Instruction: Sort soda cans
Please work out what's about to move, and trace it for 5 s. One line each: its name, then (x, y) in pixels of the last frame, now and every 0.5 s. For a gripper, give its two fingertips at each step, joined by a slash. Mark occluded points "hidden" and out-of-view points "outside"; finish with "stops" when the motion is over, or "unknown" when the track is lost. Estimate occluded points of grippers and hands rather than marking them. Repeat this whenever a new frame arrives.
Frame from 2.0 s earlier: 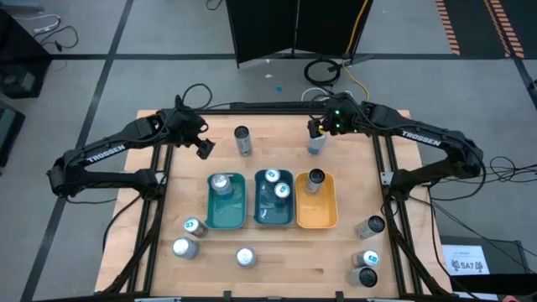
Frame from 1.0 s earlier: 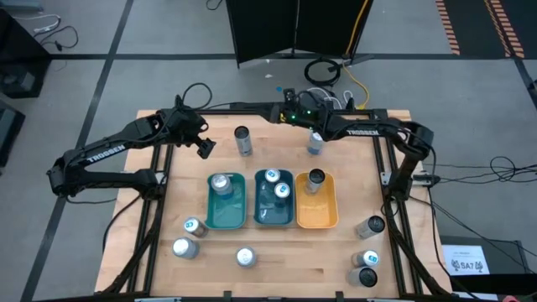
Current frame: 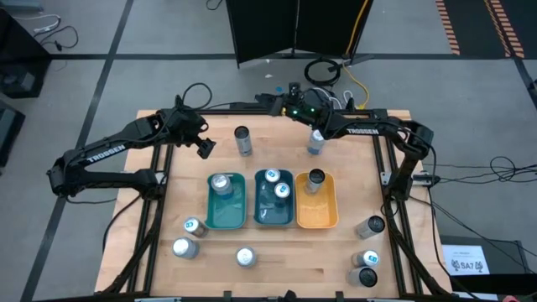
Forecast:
silver can with black top: (243, 141) (243, 141) (243, 141) (243, 141) (244, 139) (258, 132) (304, 150) (323, 182) (326, 197) (325, 198) (322, 194)
robot's right gripper: (256, 94)/(262, 93) (252, 134)/(261, 120) (248, 142)/(258, 128) (235, 140)/(245, 126) (235, 139)/(242, 129) (247, 114)/(256, 104) (302, 147)/(314, 138) (320, 178)/(332, 168) (322, 196)/(334, 187) (319, 194)/(331, 185) (314, 190)/(326, 181)

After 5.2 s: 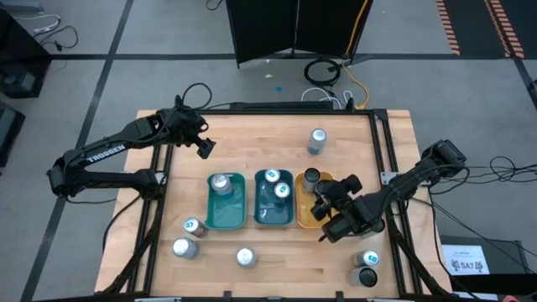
robot's right gripper: (314, 191)/(327, 181) (313, 195)/(327, 184) (313, 195)/(325, 182) (315, 194)/(327, 182) (313, 195)/(328, 180) (315, 189)/(332, 170) (317, 178)/(338, 169) (335, 155)/(355, 151) (323, 132)/(341, 126) (313, 135)/(330, 126) (311, 138)/(328, 129)

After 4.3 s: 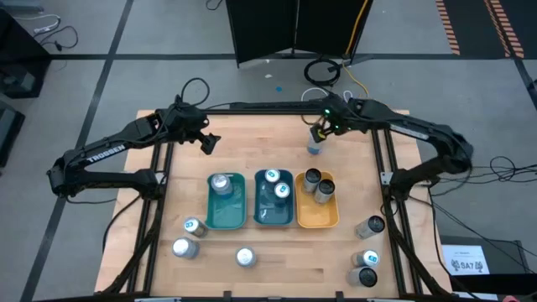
silver and blue can: (316, 141) (314, 140) (312, 139) (281, 131) (264, 136) (260, 142) stops
robot's left gripper: (208, 125)/(221, 137) (208, 125)/(221, 137) (208, 125)/(221, 137) (208, 125)/(221, 137) (208, 125)/(221, 137) (208, 125)/(221, 137) (208, 125)/(221, 137) (208, 125)/(221, 137) (208, 125)/(221, 137) (208, 125)/(221, 137) (227, 107)/(239, 120)
robot's right gripper: (316, 132)/(333, 124) (313, 137)/(330, 128) (311, 140)/(323, 133) (273, 134)/(284, 126) (255, 144)/(264, 134) (257, 148)/(266, 137) (255, 149)/(267, 137) (254, 139)/(267, 126) (284, 143)/(302, 130) (303, 160)/(324, 151) (323, 159)/(337, 150)

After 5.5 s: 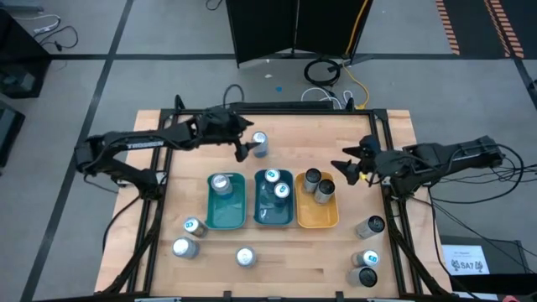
silver and blue can: (260, 144) (260, 144) (260, 144) (260, 144) (259, 141) (255, 131) (229, 132) (231, 155) (234, 178) (234, 193) (230, 197)
robot's left gripper: (254, 124)/(260, 143) (255, 129)/(263, 146) (256, 131)/(263, 148) (254, 134)/(262, 148) (256, 130)/(263, 144) (251, 120)/(259, 132) (222, 120)/(231, 130) (227, 144)/(234, 155) (228, 165)/(234, 177) (229, 187)/(238, 198) (221, 189)/(232, 198)
robot's right gripper: (331, 161)/(342, 150) (332, 161)/(343, 149) (332, 160)/(342, 149) (332, 160)/(342, 150) (332, 159)/(342, 149) (331, 161)/(340, 151) (331, 162)/(340, 151) (330, 164)/(339, 153) (330, 168)/(337, 156) (330, 177)/(335, 163) (331, 182)/(335, 167)

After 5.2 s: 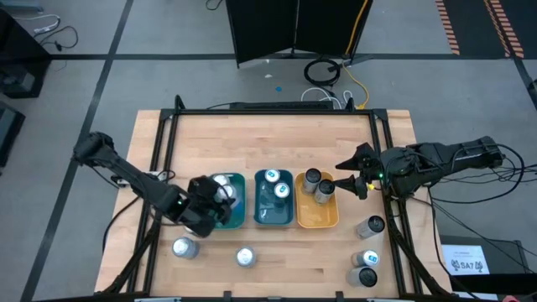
robot's left gripper: (223, 189)/(235, 199) (227, 189)/(240, 200) (229, 184)/(242, 193) (230, 182)/(244, 193) (228, 184)/(244, 195) (221, 180)/(236, 192) (215, 184)/(228, 195) (217, 192)/(232, 204) (204, 197)/(220, 210) (203, 196)/(220, 210) (192, 215)/(207, 230)
robot's right gripper: (331, 182)/(335, 168) (331, 182)/(335, 168) (331, 182)/(335, 168) (331, 182)/(335, 167) (330, 181)/(333, 167) (328, 174)/(331, 162) (323, 178)/(327, 165) (321, 188)/(324, 173) stops

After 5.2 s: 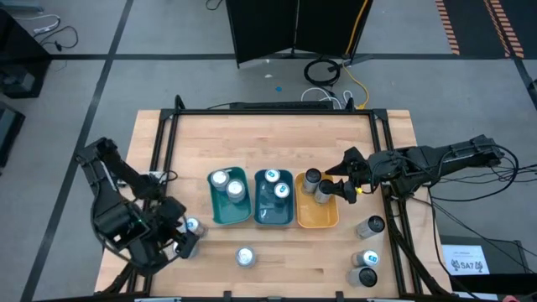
silver and blue can: (236, 192) (236, 192) (236, 192) (236, 191) (238, 187) (239, 183) (239, 180) (240, 177) stops
green tray: (230, 195) (230, 195) (230, 195) (230, 194) (232, 191) (233, 188) (233, 184) stops
silver and blue can: (221, 182) (221, 182) (221, 182) (221, 181) (222, 177) (223, 174) (223, 171) stops
silver and blue can: (185, 248) (185, 248) (186, 247) (192, 240) (201, 229) (211, 218) (219, 200) hidden hidden (229, 191) (228, 190)
robot's left gripper: (183, 225)/(200, 238) (168, 242)/(188, 253) (170, 245)/(189, 255) (175, 244)/(192, 252) (187, 248)/(203, 254) (201, 224)/(216, 232) (210, 202)/(224, 213) (217, 180)/(230, 191) (218, 182)/(231, 193) stops

